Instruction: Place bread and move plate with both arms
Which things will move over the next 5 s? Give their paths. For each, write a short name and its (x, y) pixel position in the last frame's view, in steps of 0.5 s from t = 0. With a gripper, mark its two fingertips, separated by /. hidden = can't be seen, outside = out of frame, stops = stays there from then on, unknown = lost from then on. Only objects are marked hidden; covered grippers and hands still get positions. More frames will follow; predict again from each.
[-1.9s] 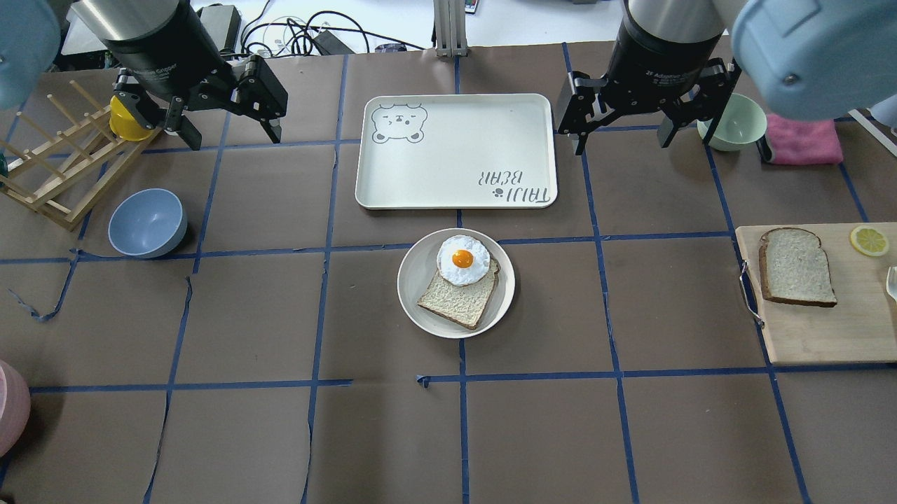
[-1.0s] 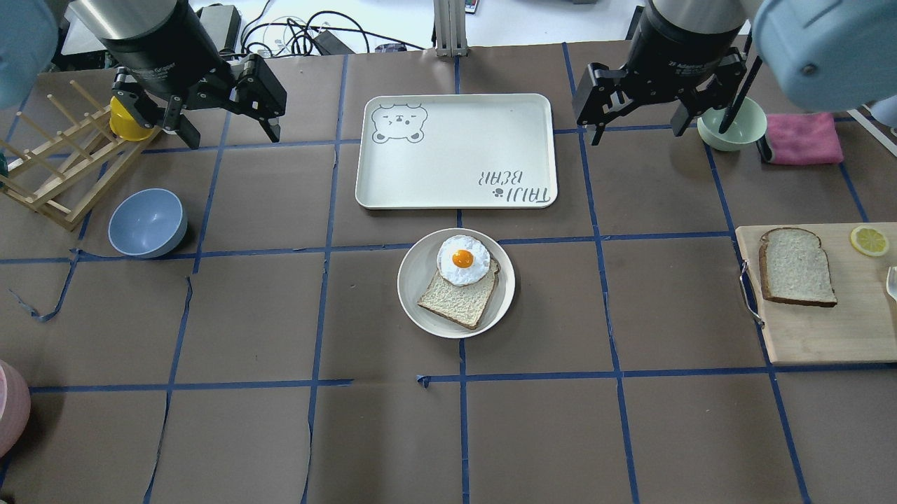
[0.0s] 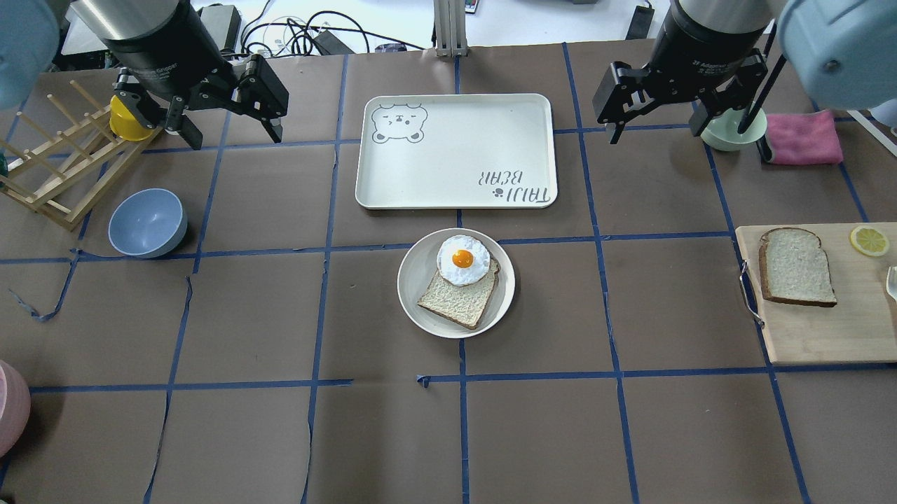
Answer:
robot's right gripper: (613, 137)/(690, 131) (616, 138)/(692, 132) (658, 129)/(733, 128) (755, 159)/(818, 170) (792, 207)/(843, 216) (787, 237)/(831, 245) (787, 253)/(828, 259) (791, 257)/(831, 262) (794, 262)/(826, 266) (808, 267)/(818, 268) (819, 264)/(826, 264)

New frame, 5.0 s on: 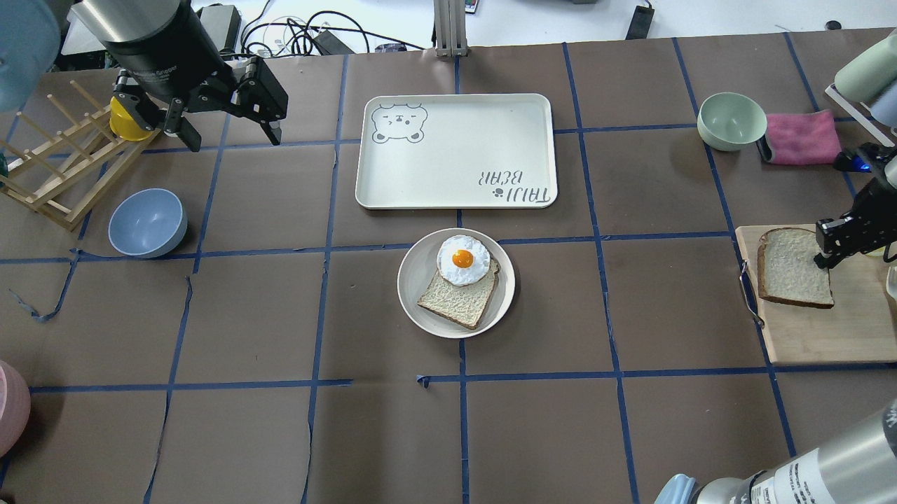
plain bread slice: (795, 267) (796, 265) (797, 263) (726, 238) (652, 211) (585, 203) (530, 232) (476, 262) (445, 278) stops
robot's right gripper: (819, 264)/(826, 264) (825, 261)/(827, 261) (838, 248)/(839, 248) (824, 208)/(826, 208) (669, 179)/(671, 179) (486, 222)/(488, 223) (452, 256)/(454, 257) (459, 270)/(461, 271) (469, 272)/(471, 272) stops

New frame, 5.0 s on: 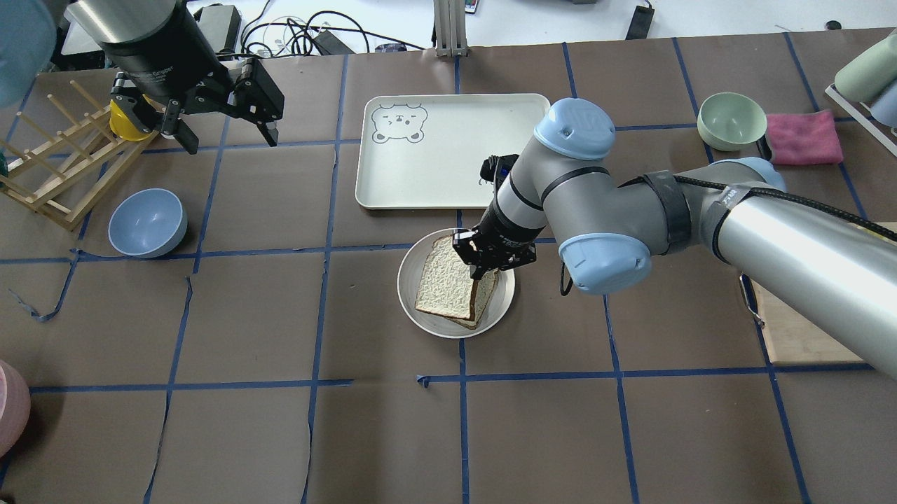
plain bread slice: (448, 277) (448, 280) (447, 283) (447, 283) (447, 283) (447, 283) (447, 283) (447, 283) (442, 284) (434, 260) (431, 217)
round white plate: (455, 283) (455, 283) (455, 283) (455, 283) (455, 283) (455, 283) (455, 283) (455, 283) (450, 283) (442, 259) (439, 216)
bread slice with egg topping: (460, 291) (460, 291) (460, 291) (460, 291) (460, 291) (460, 291) (460, 291) (460, 291) (455, 291) (447, 266) (443, 223)
fried egg: hidden hidden (462, 259) (462, 259) (462, 259) (462, 259) (462, 259) (462, 259) (459, 259) (451, 235) (445, 195)
robot's left gripper: (200, 148)/(273, 141) (199, 145)/(271, 138) (197, 142)/(270, 134) (233, 177)/(297, 168) (283, 234)/(338, 227) (335, 267)/(383, 260) (362, 284)/(403, 279) (380, 289)/(407, 287) (393, 288)/(395, 287) (386, 269)/(388, 268) (373, 208)/(375, 207)
robot's right gripper: (472, 273)/(474, 273) (474, 274)/(481, 275) (483, 226)/(519, 232) (544, 132)/(601, 128) (593, 123)/(674, 110) (578, 127)/(654, 117) (594, 124)/(669, 116) (607, 122)/(682, 111) stops

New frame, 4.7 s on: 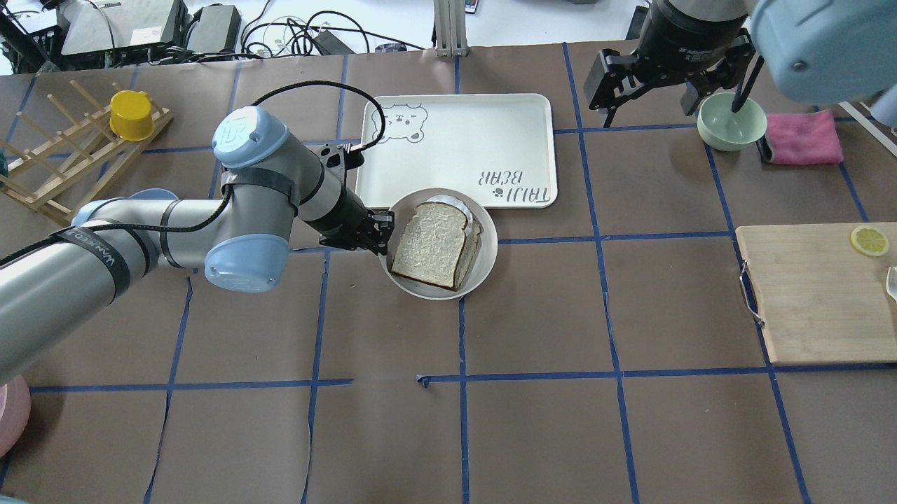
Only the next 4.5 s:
plain bread slice: (430, 245) (431, 204) (432, 162) (440, 150) stops
round white plate: (439, 244) (439, 203) (439, 162) (449, 151) stops
bread slice with egg topping: (443, 251) (442, 209) (442, 167) (452, 154) stops
fried egg: (447, 220) (445, 182) (442, 144) (450, 133) stops
robot's left gripper: (382, 253)/(384, 252) (373, 189)/(375, 188) (384, 164)/(386, 163) (402, 171)/(404, 170) (390, 166)/(412, 156) (366, 152)/(411, 131) (327, 178)/(384, 155) (269, 193)/(337, 177) (229, 189)/(302, 186) (227, 191)/(299, 188)

